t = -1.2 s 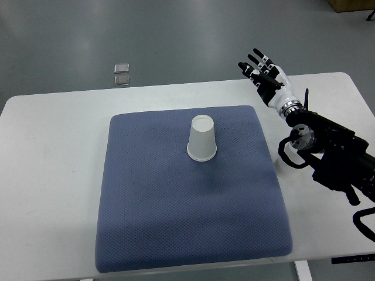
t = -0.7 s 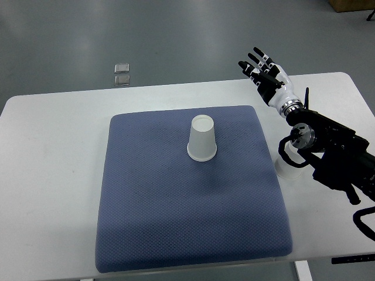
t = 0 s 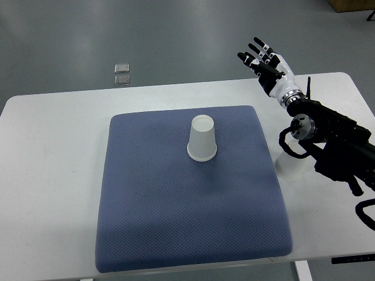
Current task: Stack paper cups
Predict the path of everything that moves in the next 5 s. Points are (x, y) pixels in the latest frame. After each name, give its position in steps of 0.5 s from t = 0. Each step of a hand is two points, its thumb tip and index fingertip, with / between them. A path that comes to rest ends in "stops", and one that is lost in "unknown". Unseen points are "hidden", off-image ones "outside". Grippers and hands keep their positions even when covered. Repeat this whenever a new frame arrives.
white paper cup: (292, 159) (292, 159) (292, 159) (292, 159) (292, 159) (292, 159) (292, 159) (291, 153) (284, 126) (257, 92) (216, 100)
black and white robot hand: (238, 54)/(246, 53) (248, 68)/(244, 53) (268, 112)/(244, 82) (299, 142)/(267, 117) (305, 161)/(272, 137) (303, 167)/(272, 142) (300, 167)/(274, 148) (295, 159)/(277, 147) (289, 133)/(271, 121) (263, 98)/(243, 86) (223, 105)/(200, 96)

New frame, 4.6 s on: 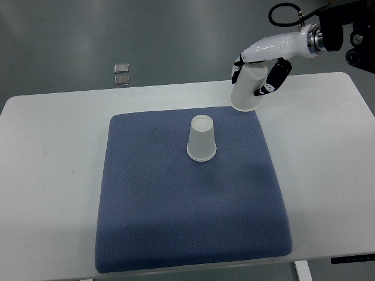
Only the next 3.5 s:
white paper cup: (248, 88) (208, 103) (205, 108) (203, 114) (202, 132) (202, 136) stops
black and white robot hand: (254, 94)/(233, 83) (215, 108)/(192, 99) (211, 114)/(188, 105) (210, 119)/(187, 111) (215, 124)/(179, 104) (218, 119)/(182, 94) (217, 96)/(201, 63) (221, 58)/(224, 45)

